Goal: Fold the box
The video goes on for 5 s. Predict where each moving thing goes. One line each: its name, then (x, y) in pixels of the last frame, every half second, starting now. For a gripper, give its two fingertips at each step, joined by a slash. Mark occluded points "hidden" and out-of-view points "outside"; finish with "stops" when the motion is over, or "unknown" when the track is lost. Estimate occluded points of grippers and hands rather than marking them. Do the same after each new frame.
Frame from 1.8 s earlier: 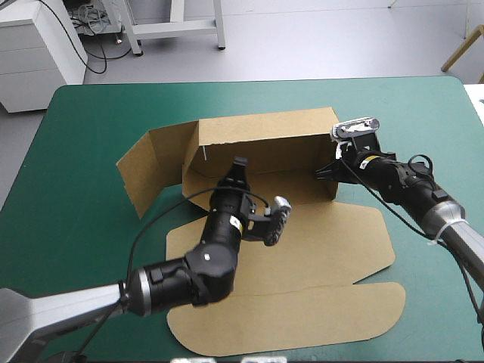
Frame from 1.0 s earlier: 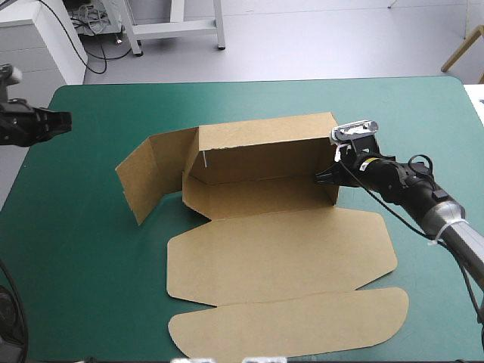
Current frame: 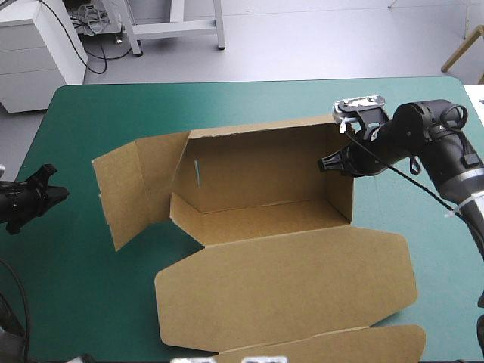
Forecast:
brown cardboard box: (268, 244) (274, 249) (275, 244) (274, 244) (272, 244) (272, 244) (272, 244) (272, 244) (273, 244) (275, 217) (270, 209)
right gripper: (332, 165)/(339, 164) (331, 171)/(338, 170) (323, 161)/(331, 160) (320, 143)/(347, 139) (321, 130)/(361, 124) (329, 135)/(370, 130) (316, 163)/(358, 159) (311, 179)/(353, 177) (330, 181)/(339, 180) (343, 141)/(350, 139) (347, 135)/(355, 133)

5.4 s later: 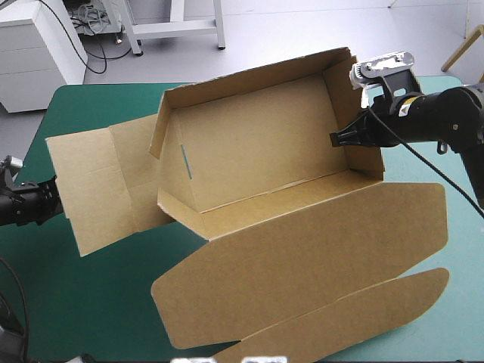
brown cardboard box: (265, 203) (257, 198) (249, 194) (254, 194) (266, 196) (275, 199) (273, 202) (264, 203) (248, 200) (248, 206) (254, 228)
left gripper: (79, 192)/(79, 197) (96, 179)/(97, 184) (114, 165)/(115, 171) (138, 155)/(138, 160) (165, 146)/(166, 151) (188, 140)/(188, 145) (195, 144)/(195, 150) (191, 145)/(192, 150) (170, 139)/(180, 144) (163, 139)/(179, 141) (177, 152)/(187, 154)
right gripper: (351, 132)/(359, 129) (340, 126)/(348, 124) (329, 121)/(336, 119) (326, 119)/(334, 116) (329, 119)/(337, 116) (330, 120)/(337, 118) (324, 125)/(332, 123) (314, 128)/(321, 125) (304, 126)/(312, 124) (309, 133)/(316, 132) (313, 156)/(320, 156)

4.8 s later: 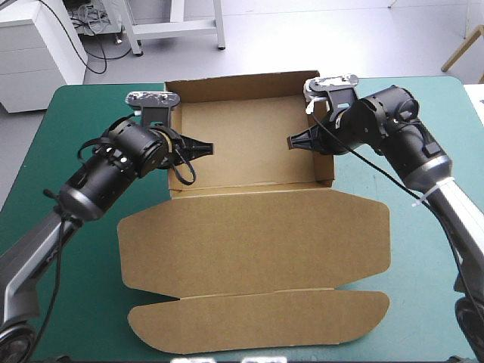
brown cardboard box: (253, 216) (254, 243) (255, 250) (253, 253) (253, 248) (253, 248) (253, 248) (253, 248) (255, 249) (258, 249) (277, 243)
left gripper: (171, 141)/(183, 142) (184, 166)/(193, 167) (188, 173)/(197, 175) (172, 179)/(203, 184) (163, 173)/(206, 177) (125, 152)/(169, 156) (88, 132)/(132, 136) (53, 115)/(96, 119) (52, 166)/(83, 188) (50, 216)/(70, 257) (50, 233)/(65, 280)
right gripper: (313, 142)/(321, 141) (313, 174)/(320, 173) (312, 184)/(321, 183) (298, 184)/(334, 181) (291, 181)/(335, 175) (294, 176)/(337, 170) (296, 171)/(339, 166) (298, 168)/(340, 162) (302, 176)/(329, 172) (306, 184)/(319, 182) (322, 181)/(330, 179)

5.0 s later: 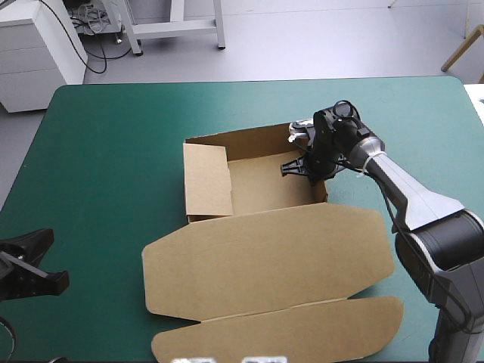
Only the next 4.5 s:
brown cardboard box: (267, 247) (379, 207) (422, 195) (425, 196) stops
left gripper: (50, 233)/(65, 280) (50, 233)/(65, 280) (47, 232)/(64, 278) (44, 230)/(62, 276) (43, 229)/(62, 276) (37, 230)/(57, 277) (29, 254)/(47, 310) (12, 290)/(52, 295) (2, 283)/(67, 285) (0, 276)/(70, 287)
right gripper: (312, 183)/(320, 181) (437, 154)/(439, 155) (478, 154)/(482, 159) (479, 146)/(482, 155) (453, 124)/(480, 131) (395, 144)/(437, 139) (386, 195)/(439, 183) (399, 235)/(462, 224) (406, 257)/(473, 246) (409, 263)/(476, 252)

